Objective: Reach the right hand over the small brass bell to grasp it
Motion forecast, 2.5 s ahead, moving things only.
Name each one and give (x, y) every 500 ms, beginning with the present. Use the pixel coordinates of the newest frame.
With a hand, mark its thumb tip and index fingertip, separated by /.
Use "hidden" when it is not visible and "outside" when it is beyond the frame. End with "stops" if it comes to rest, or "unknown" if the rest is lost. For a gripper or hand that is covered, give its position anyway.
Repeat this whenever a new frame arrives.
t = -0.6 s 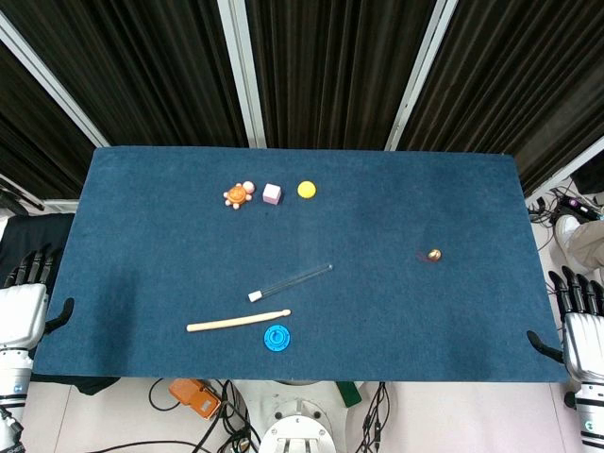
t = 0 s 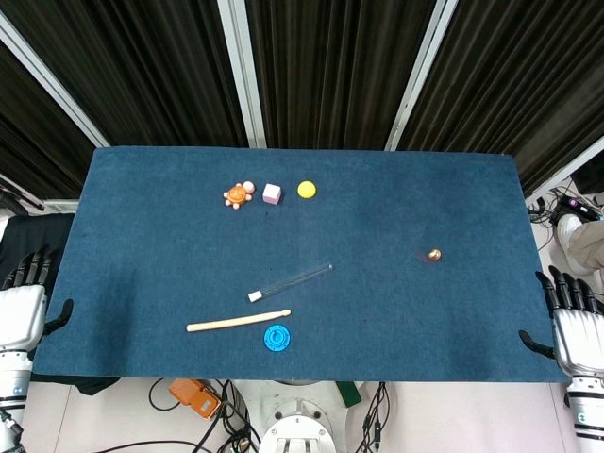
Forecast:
right hand: (521, 332)/(538, 273) (480, 294)/(479, 250) (453, 268)/(452, 236) (441, 264)/(441, 240) (434, 260)/(435, 242) (430, 251)/(433, 239)

